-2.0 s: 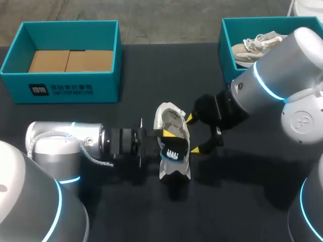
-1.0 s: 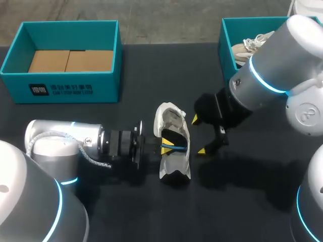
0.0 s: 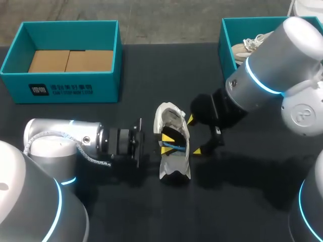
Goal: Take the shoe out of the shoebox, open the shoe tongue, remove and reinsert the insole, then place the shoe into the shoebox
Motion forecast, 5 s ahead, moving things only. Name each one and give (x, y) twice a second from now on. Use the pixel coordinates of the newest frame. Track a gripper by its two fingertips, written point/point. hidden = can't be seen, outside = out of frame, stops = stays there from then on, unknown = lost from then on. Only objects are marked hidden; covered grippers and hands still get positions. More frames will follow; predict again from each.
robot's left gripper: (174, 141)/(173, 147) (173, 146)/(173, 147) (173, 137)/(173, 148) (175, 147)/(175, 149) (176, 144)/(175, 146) (177, 139)/(176, 151) (178, 148)/(178, 150) (177, 145)/(176, 147) (176, 138)/(176, 148) (176, 147)/(176, 148) (176, 138)/(175, 148)

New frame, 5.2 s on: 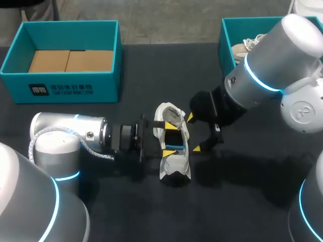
robot's left gripper: (177, 131)/(175, 149) (174, 125)/(173, 136) (173, 128)/(173, 129) (172, 127)/(172, 127) (172, 126)/(172, 127) (169, 120)/(168, 120) (175, 106)/(174, 106) (177, 103)/(176, 103) (173, 116)/(173, 116) (172, 135)/(172, 135) (173, 147)/(173, 147)
robot's right gripper: (196, 150)/(191, 124) (201, 146)/(197, 121) (211, 140)/(208, 114) (217, 136)/(213, 110) (217, 137)/(214, 111) (222, 136)/(218, 110) (238, 121)/(233, 96) (242, 120)/(238, 94) stops

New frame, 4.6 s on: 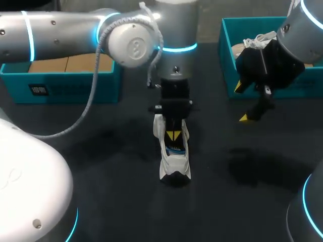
robot's left gripper: (173, 138)/(173, 138) (173, 149)/(172, 149) (172, 152)/(172, 152) (173, 162)/(173, 162) (179, 159)/(179, 159) (179, 165)/(179, 165) (179, 155)/(178, 156) (182, 152)/(181, 152) (178, 137)/(177, 137) (176, 131)/(176, 131) (175, 127)/(175, 127)
robot's right gripper: (243, 120)/(238, 94) (243, 120)/(239, 94) (243, 120)/(239, 94) (243, 120)/(239, 94) (243, 120)/(239, 94) (243, 120)/(239, 94) (243, 120)/(239, 94) (243, 120)/(239, 94) (243, 120)/(239, 94) (256, 113)/(251, 87) (285, 98)/(277, 71)

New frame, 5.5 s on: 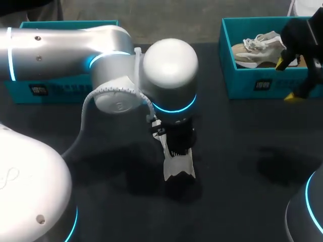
robot's left gripper: (176, 135)/(175, 135) (182, 135)/(167, 140) (188, 132)/(162, 140) (188, 125)/(162, 132) (190, 107)/(162, 112) (176, 97)/(164, 100) (176, 107)/(166, 108) (177, 121)/(168, 123) (179, 121)/(169, 123) (180, 134)/(170, 136) (179, 124)/(164, 132)

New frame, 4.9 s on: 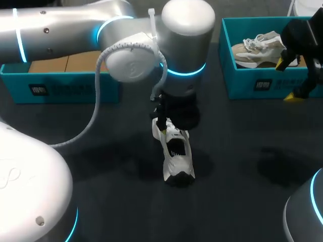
white sneaker with black heel: (174, 144) (174, 144) (174, 144) (174, 144) (174, 144) (174, 144) (174, 144) (173, 143) (169, 130) (164, 104) (162, 92)
black insole with blue edge: (175, 141) (175, 141) (175, 141) (175, 141) (175, 141) (175, 141) (175, 141) (174, 140) (170, 130) (165, 105) (164, 93)
robot's left gripper: (177, 127)/(165, 131) (181, 121)/(157, 134) (180, 117)/(165, 139) (173, 129)/(172, 155) (175, 146)/(178, 172) (178, 154)/(182, 179) (179, 161)/(183, 185) (179, 173)/(181, 181) (175, 164)/(176, 169) (171, 136)/(172, 141) (169, 118)/(170, 124)

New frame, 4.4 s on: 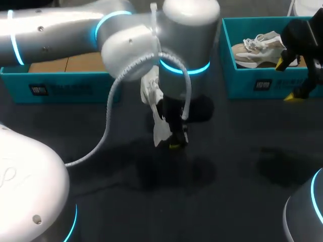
white sneaker with black heel: (164, 106) (163, 94) (161, 82) (148, 72) (132, 66) (114, 59) (95, 50) (80, 42) (72, 40) (64, 36) (44, 29)
black insole with blue edge: (165, 107) (164, 95) (163, 83) (148, 73) hidden hidden hidden hidden hidden hidden hidden
robot's left gripper: (172, 141)/(173, 146) (169, 120)/(170, 126) (170, 118)/(171, 123) (153, 108)/(154, 113) (130, 98)/(129, 103) (103, 88)/(101, 92) (83, 73)/(81, 77) (61, 66)/(59, 70) (56, 65)/(54, 68) (52, 64)/(49, 67) (27, 54)/(25, 58)

